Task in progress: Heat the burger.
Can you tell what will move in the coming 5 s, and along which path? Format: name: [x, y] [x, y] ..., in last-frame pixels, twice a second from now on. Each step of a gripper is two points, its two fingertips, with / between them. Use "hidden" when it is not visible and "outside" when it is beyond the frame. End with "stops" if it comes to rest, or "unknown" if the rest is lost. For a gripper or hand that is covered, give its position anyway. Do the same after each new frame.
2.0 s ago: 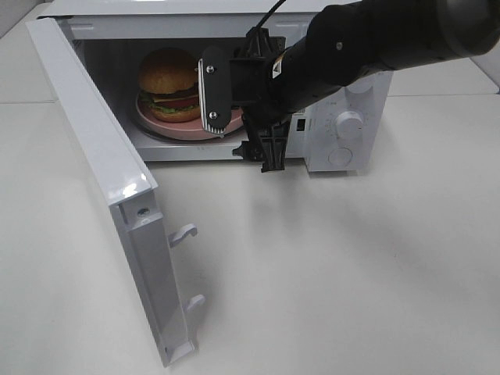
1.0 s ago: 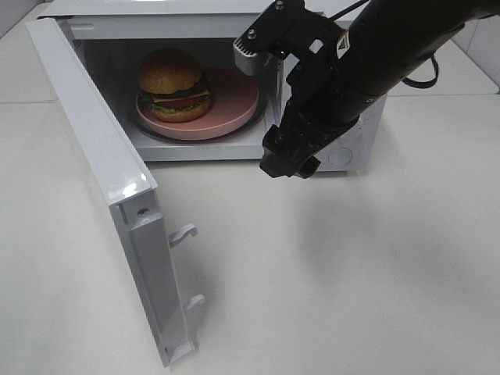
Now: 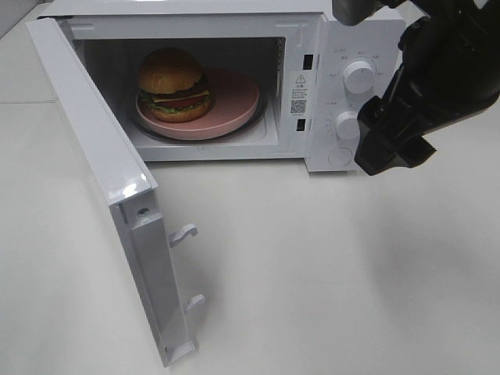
right gripper: [362, 166]/[362, 117] [445, 179]/[448, 142] [495, 187]/[498, 156] outside outside outside outside outside outside outside outside

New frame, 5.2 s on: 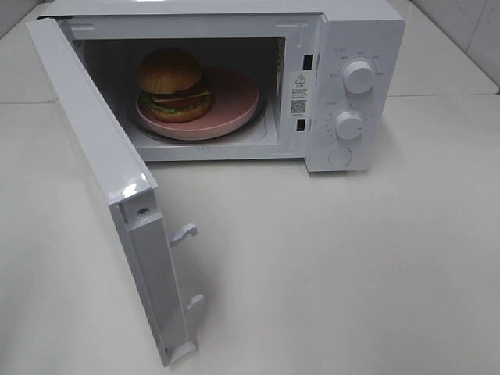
white microwave door: [106, 179] [106, 179] [106, 179] [106, 179] [106, 179] [125, 171] [162, 145] [187, 116] [187, 103] [186, 99] [186, 98]
left gripper: outside outside outside outside [37, 106]/[33, 149] [64, 108]/[61, 147] [111, 96]/[114, 130] [163, 84]/[180, 112] [210, 77]/[234, 103] [252, 80]/[279, 105] [271, 77]/[298, 103]

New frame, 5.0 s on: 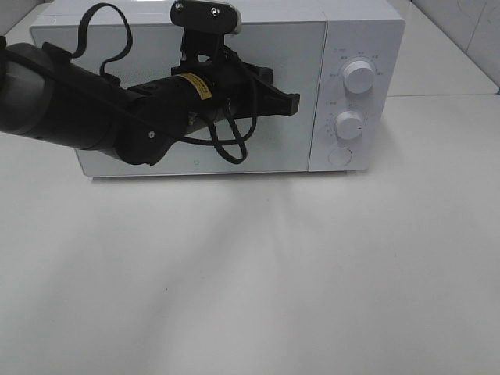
left gripper: [271, 77]/[298, 103] [276, 71]/[305, 89] [300, 119]/[300, 152] [255, 166]/[248, 218] [128, 106]/[131, 168] [36, 75]/[47, 144] outside outside outside outside outside

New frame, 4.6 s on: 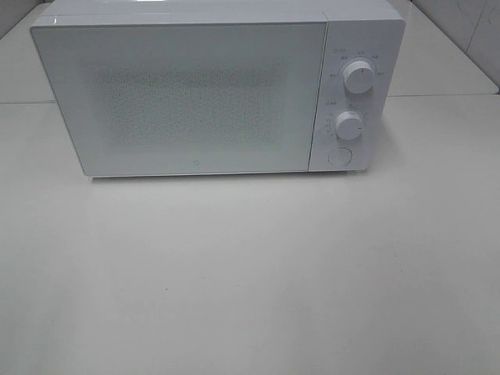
right gripper: outside outside outside outside outside outside outside outside [492, 86]/[498, 82] [460, 110]/[498, 110] [410, 125]/[452, 136]

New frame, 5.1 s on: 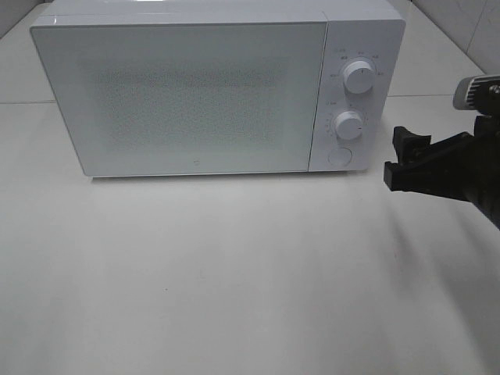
right gripper: [398, 135]/[444, 143] [365, 128]/[412, 134] [333, 120]/[381, 125] [325, 122]/[375, 124] [323, 123]/[373, 124] [323, 120]/[374, 123] [318, 120]/[374, 122] [313, 120]/[374, 122] [318, 121]/[370, 123] [333, 122]/[362, 125] [336, 119]/[360, 130]

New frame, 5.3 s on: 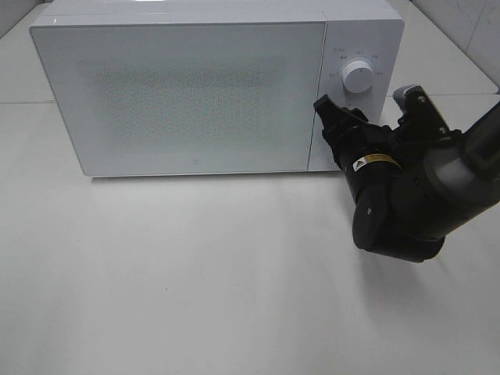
right gripper: [338, 116]/[359, 134] [347, 114]/[349, 138] [347, 112]/[341, 145] [340, 111]/[334, 157] [335, 106]/[331, 158] [339, 69]/[355, 93] [329, 76]/[354, 79] [308, 121]/[333, 109] [366, 185]/[399, 154] outside outside

